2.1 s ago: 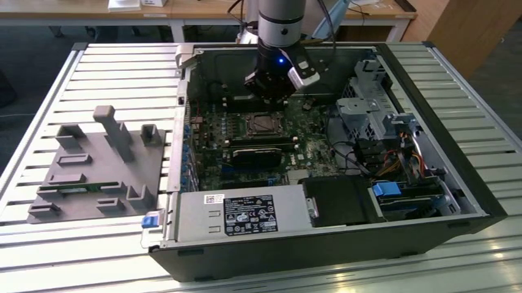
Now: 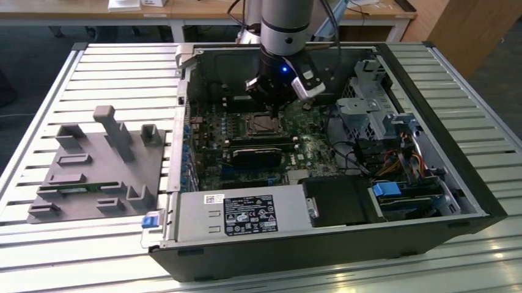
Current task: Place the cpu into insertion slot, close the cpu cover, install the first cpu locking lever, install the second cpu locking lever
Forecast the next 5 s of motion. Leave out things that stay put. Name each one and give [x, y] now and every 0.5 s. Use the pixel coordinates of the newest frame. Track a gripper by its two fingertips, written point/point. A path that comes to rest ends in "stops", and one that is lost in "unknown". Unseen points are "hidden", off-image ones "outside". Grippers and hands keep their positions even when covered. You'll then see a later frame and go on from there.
gripper: [273, 119]/[273, 119] [273, 122]/[273, 122] [274, 126]/[274, 126] [275, 129]/[275, 129] [272, 131]/[272, 131] [265, 131]/[265, 131] [261, 133]/[260, 133] [260, 134]/[260, 135] [260, 136]/[260, 136] [257, 136]/[257, 136] [256, 138]/[256, 138]

